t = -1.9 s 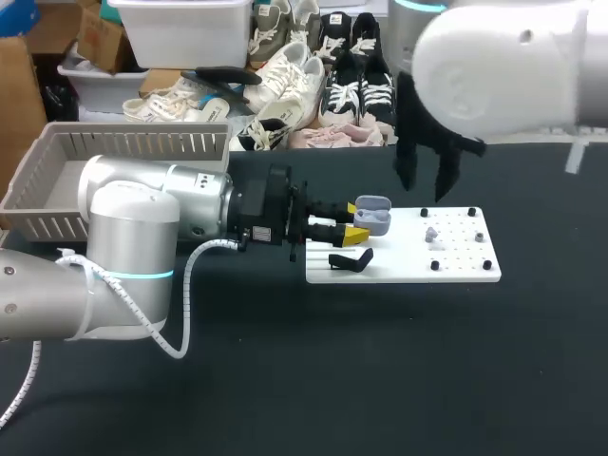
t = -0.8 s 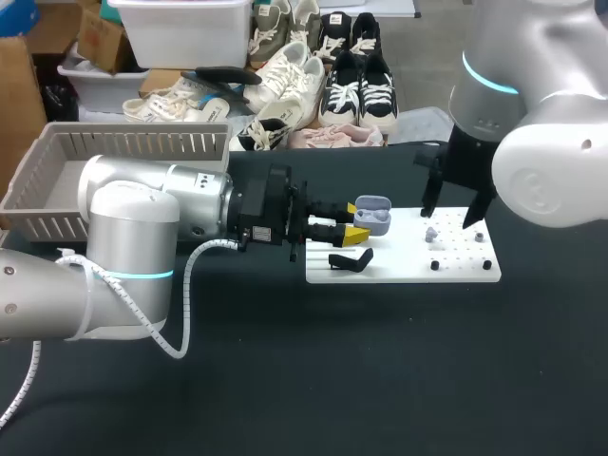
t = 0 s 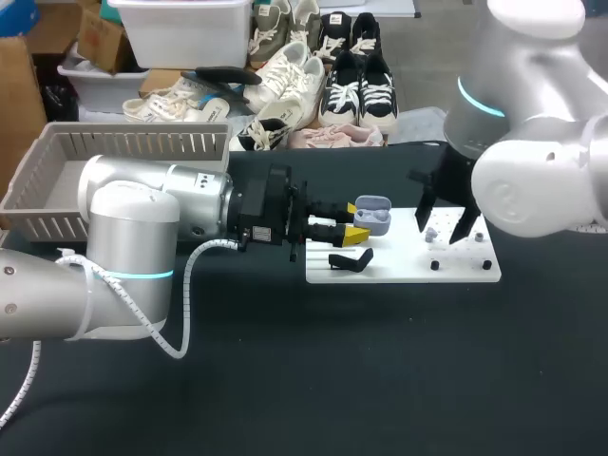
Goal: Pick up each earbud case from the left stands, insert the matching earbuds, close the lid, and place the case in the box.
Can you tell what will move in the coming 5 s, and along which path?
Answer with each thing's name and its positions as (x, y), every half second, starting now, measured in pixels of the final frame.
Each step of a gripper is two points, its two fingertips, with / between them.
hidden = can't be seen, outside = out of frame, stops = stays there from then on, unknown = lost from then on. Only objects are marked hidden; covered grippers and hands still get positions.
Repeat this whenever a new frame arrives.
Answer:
lavender earbud: (431, 234) (431, 234) (431, 234) (431, 234) (431, 234) (436, 230) (444, 223) (457, 210) (439, 195) (410, 190) (377, 198)
robot's right gripper: (426, 230)/(451, 240) (425, 231)/(447, 239) (426, 232)/(444, 239) (426, 232)/(441, 238) (428, 234)/(439, 238) (429, 235)/(437, 238) (433, 228)/(442, 232) (457, 213)/(466, 216) (442, 183)/(452, 185) (400, 197)/(411, 197) (371, 198)/(381, 197)

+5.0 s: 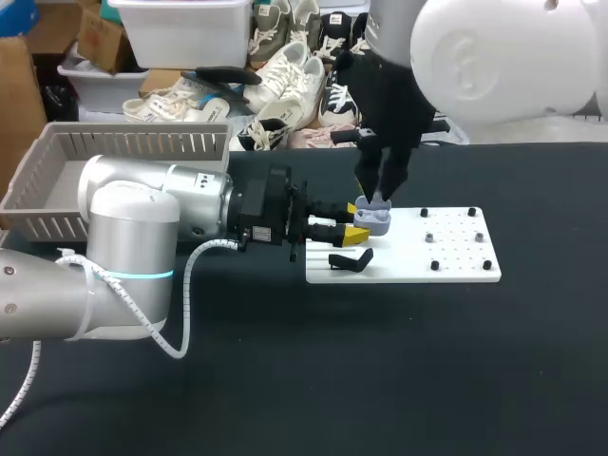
lavender earbud: (377, 198) (375, 198) (372, 198) (370, 198) (370, 198) (368, 200) (367, 202) (367, 204) (367, 205) stops
robot's right gripper: (371, 198)/(381, 197) (372, 197)/(382, 196) (365, 197)/(374, 195) (363, 198)/(372, 195) (363, 198)/(372, 195) (363, 203)/(372, 200) (361, 204)/(370, 201) (361, 205)/(370, 202) stops

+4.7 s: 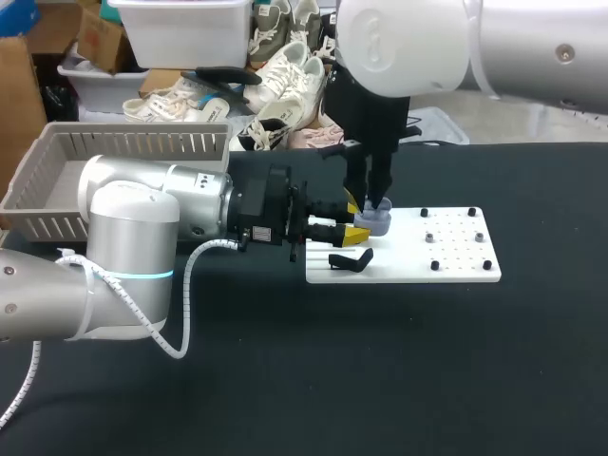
lavender earbud case: (372, 217) (372, 217) (372, 217) (372, 217) (372, 217) (372, 217) (372, 217) (372, 220) (358, 214) (286, 192) (215, 169)
robot's left gripper: (368, 219)/(368, 232) (368, 219)/(368, 232) (368, 219)/(368, 232) (368, 219)/(368, 232) (368, 219)/(368, 232) (368, 219)/(368, 232) (368, 219)/(368, 232) (368, 219)/(368, 232) (362, 211)/(361, 224) (295, 186)/(297, 198) (201, 168)/(208, 176)
robot's right gripper: (362, 208)/(371, 205) (363, 211)/(372, 208) (362, 212)/(371, 209) (358, 209)/(376, 204) (368, 181)/(418, 176) (375, 180)/(434, 184) (376, 196)/(435, 200) (377, 197)/(437, 201) (408, 185)/(468, 194) (416, 197)/(475, 206) (416, 197)/(474, 206)

